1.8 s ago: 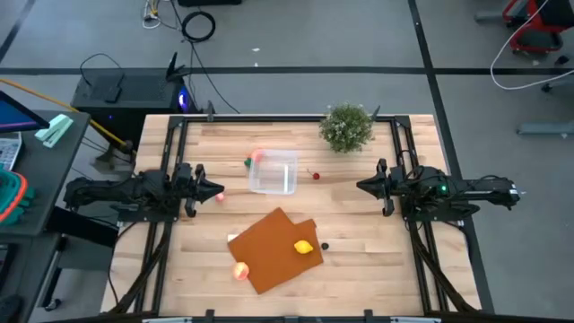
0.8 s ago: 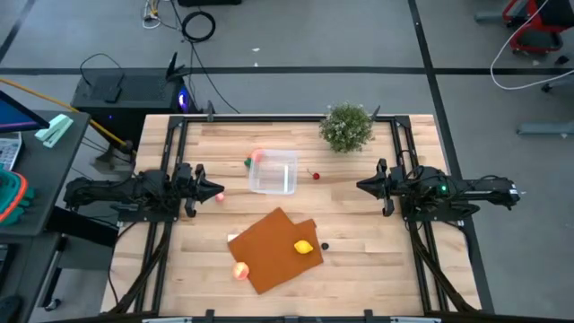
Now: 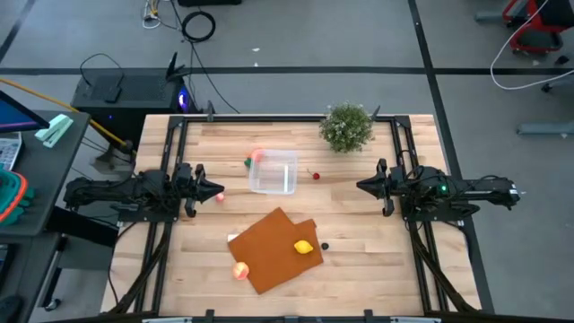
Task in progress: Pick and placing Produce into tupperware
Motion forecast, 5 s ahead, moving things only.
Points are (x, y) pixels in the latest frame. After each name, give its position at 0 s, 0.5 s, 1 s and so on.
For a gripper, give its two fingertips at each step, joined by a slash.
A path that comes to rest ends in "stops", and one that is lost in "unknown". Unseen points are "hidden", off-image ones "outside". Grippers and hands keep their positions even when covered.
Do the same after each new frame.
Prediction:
robot's left gripper: (224, 188)/(224, 190) (224, 188)/(224, 190) (224, 188)/(224, 190) (224, 188)/(224, 190) (223, 186)/(222, 188) (197, 161)/(197, 163) (174, 132)/(174, 133) (169, 124)/(169, 124) (164, 118)/(164, 119) (192, 121)/(194, 123) (188, 110)/(191, 112)
robot's right gripper: (357, 185)/(357, 185) (357, 185)/(357, 185) (357, 185)/(357, 185) (357, 185)/(357, 185) (357, 184)/(357, 184) (377, 160)/(377, 160) (410, 140)/(410, 140) (425, 117)/(425, 117) (436, 78)/(436, 78) (397, 86)/(397, 86) (342, 116)/(342, 116)

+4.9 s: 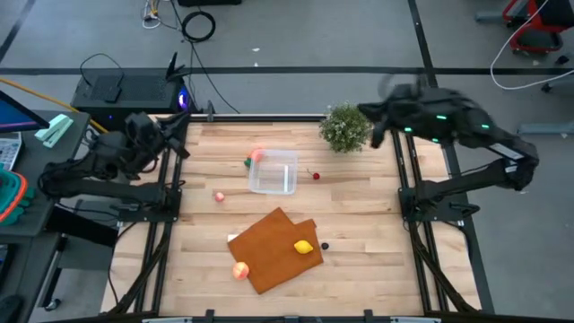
robot's left gripper: (189, 111)/(191, 113) (199, 116)/(201, 118) (204, 118)/(206, 120) stops
robot's right gripper: (354, 109)/(354, 109) (311, 142)/(311, 142) (310, 164)/(311, 162) (311, 175)/(313, 168) (309, 180)/(311, 169) (313, 183)/(315, 174) (308, 181)/(311, 171) (307, 180)/(309, 171) (309, 180)/(311, 174) (309, 176)/(309, 175) (310, 169)/(310, 169)

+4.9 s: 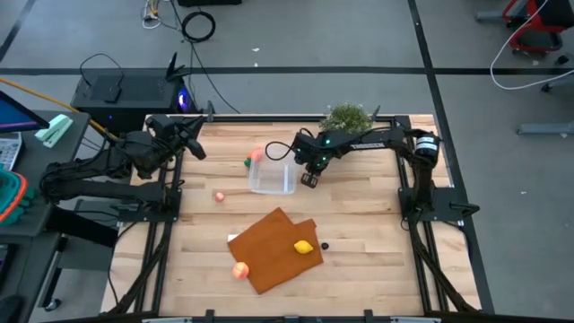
robot's right gripper: (310, 171)/(310, 171) (308, 171)/(308, 170) (308, 174)/(309, 167) (310, 174)/(311, 169) (310, 170)/(311, 170) (312, 166)/(312, 166) (317, 173)/(318, 169) stops

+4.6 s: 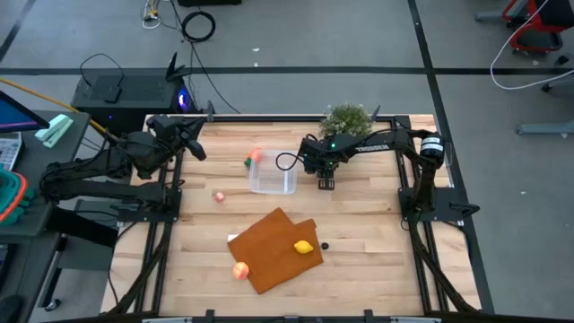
robot's right gripper: (321, 174)/(321, 168) (321, 173)/(321, 170) (317, 173)/(317, 170) (303, 158)/(303, 155) (282, 161)/(282, 158) (278, 169)/(279, 166) (278, 174)/(278, 171) (278, 172)/(279, 169) (279, 173)/(280, 169) (281, 178)/(281, 175) (281, 181)/(281, 178)

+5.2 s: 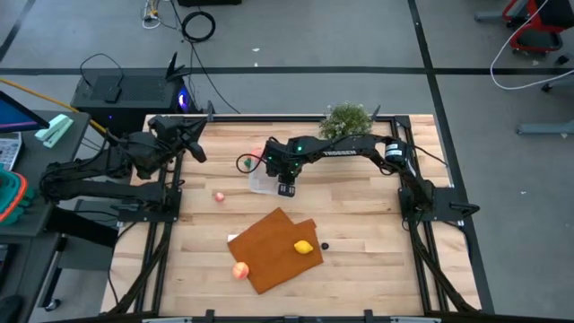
robot's right gripper: (281, 182)/(282, 179) (282, 183)/(283, 178) (287, 179)/(289, 173) (292, 165)/(294, 159) (311, 175)/(313, 169) (332, 216)/(332, 210) (347, 235)/(347, 229) (345, 253)/(344, 245) (328, 247)/(328, 235) (329, 251)/(329, 240) (329, 252)/(329, 241)

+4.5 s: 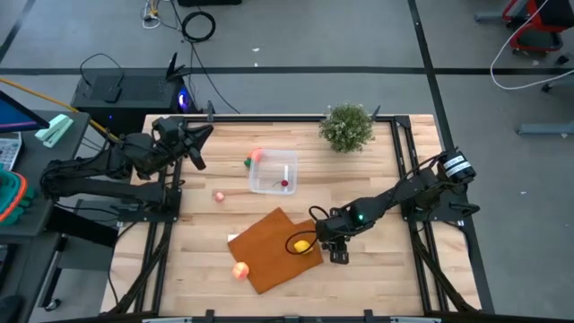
robot's right gripper: (329, 251)/(329, 240) (329, 252)/(329, 241) (328, 253)/(328, 242) (327, 253)/(327, 242) (325, 249)/(325, 240) (325, 249)/(325, 241) (324, 247)/(324, 243) (324, 246)/(325, 242) (316, 233)/(316, 229) (302, 212)/(302, 208) (295, 187)/(295, 183)

